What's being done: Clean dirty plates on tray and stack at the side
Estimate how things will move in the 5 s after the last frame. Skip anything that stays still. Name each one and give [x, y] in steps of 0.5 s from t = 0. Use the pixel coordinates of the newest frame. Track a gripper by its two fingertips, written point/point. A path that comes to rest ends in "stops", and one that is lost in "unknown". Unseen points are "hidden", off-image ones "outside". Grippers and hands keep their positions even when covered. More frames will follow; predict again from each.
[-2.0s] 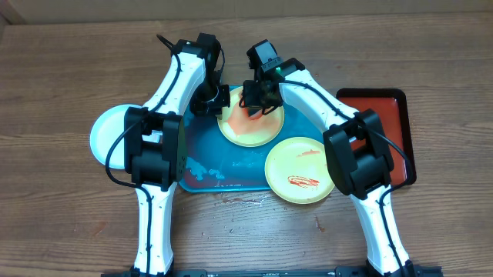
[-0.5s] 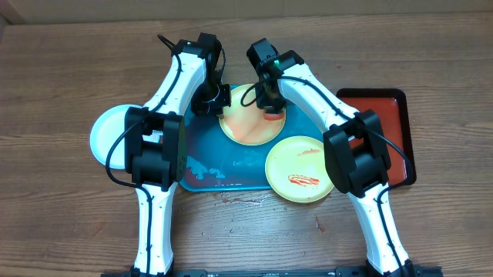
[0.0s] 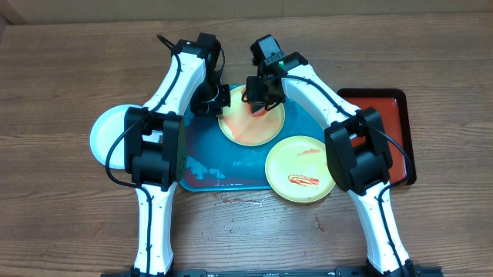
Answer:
yellow plate: [251, 115] [251, 115] [251, 115] [239, 99] [225, 88] hidden [222, 65] [225, 80] [215, 88] [151, 68] [110, 101]
pink and green sponge: [255, 106] [240, 124] [256, 128] [285, 85] [322, 53] [342, 51] [346, 55] stops
robot's left gripper: [220, 117]/[220, 117] [220, 117]/[220, 117] [220, 117]/[220, 117] [214, 112]/[214, 112] [191, 82]/[191, 82] [199, 74]/[199, 74] [206, 60]/[206, 60] [206, 57]/[206, 57] [186, 77]/[186, 77] [105, 84]/[105, 84] [76, 129]/[77, 129]
robot's right gripper: [255, 100]/[255, 100] [239, 121]/[239, 121] [257, 121]/[258, 121] [281, 76]/[281, 76] [326, 51]/[326, 51] [346, 50]/[346, 50] [349, 56]/[349, 56] stops

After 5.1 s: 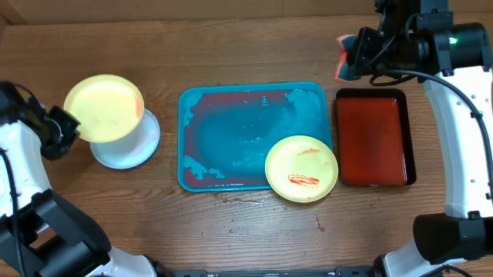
yellow plate: [104, 109] [115, 127] [122, 133] [125, 135] stops
yellow plate: [301, 169] [301, 169] [301, 169] [301, 169] [301, 169] [301, 169] [301, 169] [301, 169] [301, 169] [303, 168] [283, 133]
pink and green sponge: [346, 58] [346, 58] [346, 59] [346, 60] [346, 60] [349, 62] [347, 79] [360, 86] [357, 87] [356, 88] [338, 82]
robot's left gripper: [80, 135]/[80, 135] [94, 154]/[94, 154] [100, 162]/[111, 146] [94, 142]/[116, 122] [194, 102]/[222, 102] [253, 137]/[276, 143] [257, 140]/[279, 148] [258, 143]/[278, 150] [264, 146]/[279, 152] [275, 150]/[276, 150] [249, 124]/[250, 124]
robot's right gripper: [350, 58]/[350, 58] [350, 59]/[350, 59] [350, 59]/[350, 59] [350, 60]/[350, 60] [350, 60]/[350, 60] [354, 62]/[354, 62] [351, 76]/[351, 76] [364, 81]/[364, 81] [361, 84]/[361, 84] [360, 85]/[360, 85] [335, 74]/[335, 74]

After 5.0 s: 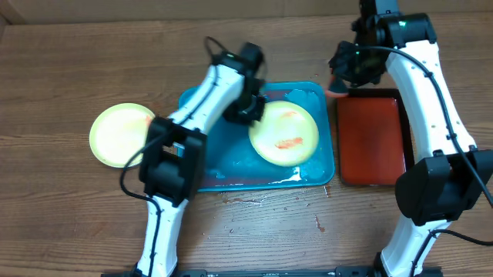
yellow plate: [283, 133] [268, 125] [263, 122] [262, 122] [258, 120] [258, 119] [254, 123] [270, 124] [283, 125] [279, 123] [278, 123]
pink and green sponge: [338, 82] [285, 106] [259, 120] [252, 128] [262, 126] [267, 110] [241, 122] [257, 126] [272, 129] [267, 127] [266, 126]
robot's left gripper: [249, 124]/[250, 124] [229, 123]/[229, 123] [231, 122]/[231, 122] [231, 122]/[231, 122] [226, 123]/[226, 123] [227, 125]/[227, 125] [223, 127]/[223, 127] [227, 125]/[227, 125] [223, 122]/[227, 121] [235, 118]/[245, 116] [243, 118]/[250, 116]
robot's right gripper: [335, 74]/[335, 74] [271, 97]/[271, 97] [260, 110]/[260, 110] [250, 124]/[250, 124] [274, 118]/[274, 118] [265, 101]/[265, 101] [237, 119]/[237, 119] [251, 132]/[251, 132] [274, 125]/[274, 125] [267, 123]/[267, 123] [267, 123]/[267, 123]

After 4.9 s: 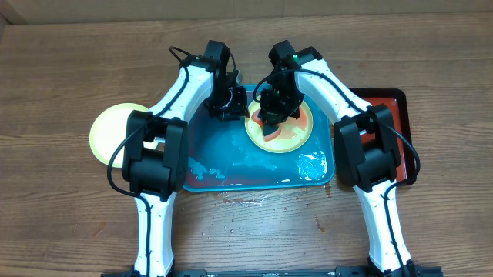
yellow plate: [279, 123] [275, 122] [267, 118] [259, 117] [256, 114] [255, 115] [255, 117] stops
pink and green sponge: [267, 126] [265, 127] [263, 130] [274, 126] [273, 108] [274, 108] [275, 113] [276, 118] [261, 127] [241, 136] [251, 127]
robot's left gripper: [240, 117]/[248, 116] [249, 119]/[249, 119] [233, 119]/[233, 119] [227, 125]/[227, 125] [226, 127]/[227, 127] [223, 128]/[223, 128] [222, 127]/[222, 127] [224, 127]/[224, 127] stops
robot's right gripper: [267, 123]/[267, 123] [266, 123]/[266, 123] [264, 129]/[264, 129] [277, 122]/[277, 122] [277, 99]/[277, 99] [251, 106]/[251, 106] [254, 129]/[254, 129] [284, 115]/[284, 115] [259, 104]/[259, 104] [241, 136]/[241, 136] [265, 135]/[265, 135]

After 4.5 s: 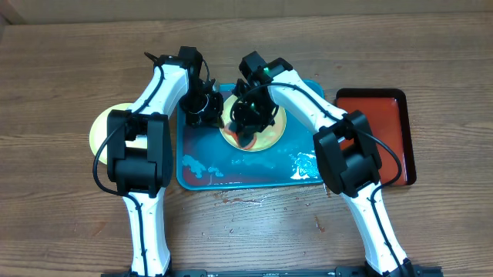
yellow plate: [253, 121] [254, 120] [255, 119] [256, 118] [245, 107] [240, 102] [235, 96] [224, 86] [225, 85] [224, 79] [161, 76]
pink and green sponge: [241, 136] [251, 127] [261, 118] [270, 109] [277, 80] [298, 70] [318, 66] stops
robot's left gripper: [223, 126]/[223, 126] [226, 126]/[226, 126] [227, 126]/[227, 126] [226, 125]/[226, 125] [215, 116]/[216, 116] [202, 95]/[203, 95] [211, 86]/[211, 86] [209, 82]/[209, 82] [211, 81]/[211, 81] [207, 81]/[207, 81] [123, 86]/[123, 86]
robot's right gripper: [241, 136]/[241, 136] [265, 135]/[265, 135] [287, 116]/[287, 116] [268, 101]/[269, 101] [269, 78]/[269, 78] [318, 61]/[318, 61] [320, 64]/[320, 64] stops

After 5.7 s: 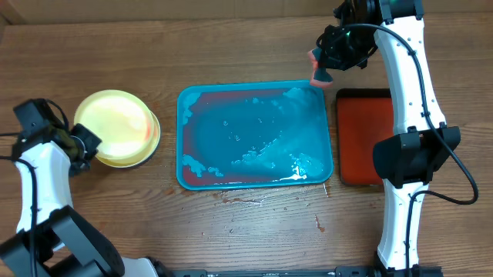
yellow plate: [114, 125] [125, 135] stops
pink and green sponge: [320, 68] [320, 69] [327, 74] [350, 81] [361, 108] [370, 130] [367, 129] stops
robot's left gripper: [92, 152]/[92, 152] [101, 169]/[109, 158] [96, 147]/[113, 133] [144, 101]/[169, 96] [160, 91]/[191, 88] [159, 96]/[196, 93] stops
robot's right gripper: [322, 65]/[322, 65] [322, 67]/[322, 67] [331, 70]/[331, 70] [354, 78]/[354, 78] [384, 112]/[384, 112] [369, 123]/[373, 123] [365, 126]/[375, 127] [382, 89]/[433, 92] [409, 134]/[469, 136] [428, 98]/[491, 103] [395, 121]/[448, 119]

